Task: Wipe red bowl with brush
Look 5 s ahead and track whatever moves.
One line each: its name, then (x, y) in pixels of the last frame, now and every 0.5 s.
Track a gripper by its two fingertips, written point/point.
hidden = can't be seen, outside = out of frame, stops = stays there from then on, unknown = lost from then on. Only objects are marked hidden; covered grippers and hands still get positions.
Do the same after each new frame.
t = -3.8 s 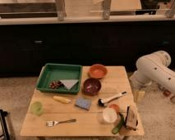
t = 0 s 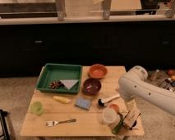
white dish brush with black bristles: (111, 99) (111, 99) (111, 99) (111, 99) (111, 99) (112, 99) (113, 98) (114, 98) (115, 97) (116, 96) (116, 96)
robot's right gripper: (129, 110)/(118, 93) (132, 103)/(118, 85) (130, 101)/(115, 84) (125, 101)/(110, 87) (121, 103)/(107, 90) (120, 104)/(107, 92) (122, 104)/(109, 92) (124, 104)/(110, 93) (122, 103)/(114, 96) (120, 101)/(118, 99) (121, 98)/(120, 97)

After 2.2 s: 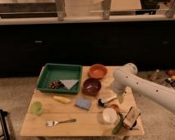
white dish brush with black bristles: (111, 99) (112, 99) (113, 98) (114, 97) (115, 97) (116, 96) (117, 96) (118, 95) (119, 95) (118, 93) (117, 91)
robot's right gripper: (120, 103)/(107, 91) (121, 105)/(108, 92) (123, 104)/(110, 92) (123, 104)/(111, 94) (120, 101)/(115, 97) (120, 99)/(119, 98) (121, 97)/(120, 96) (123, 95)/(121, 92) (125, 95)/(118, 90) (123, 93)/(118, 88) (122, 91)/(118, 88)

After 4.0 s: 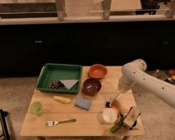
white dish brush with black bristles: (119, 95) (118, 93) (117, 91) (116, 89) (115, 87) (114, 85) (113, 83) (112, 81) (111, 79) (111, 77) (110, 75)
robot's right gripper: (125, 95)/(118, 90) (123, 93)/(118, 88) (122, 91)/(118, 88) (121, 89)/(118, 86) (119, 85)/(118, 85) (117, 83)/(116, 82) (116, 81)/(115, 80) (115, 78)/(114, 78) (114, 77)/(113, 76) (113, 75)/(112, 75) (113, 74)/(112, 73)

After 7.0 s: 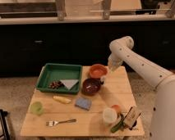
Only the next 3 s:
white dish brush with black bristles: (109, 72) (109, 69) (109, 66) (107, 64) (107, 66) stops
robot's right gripper: (112, 72)/(111, 71) (113, 69)/(112, 68) (112, 66)/(111, 65) (110, 64)/(109, 63) (110, 67)/(110, 66) (112, 67)/(111, 66) (110, 66)/(109, 65)

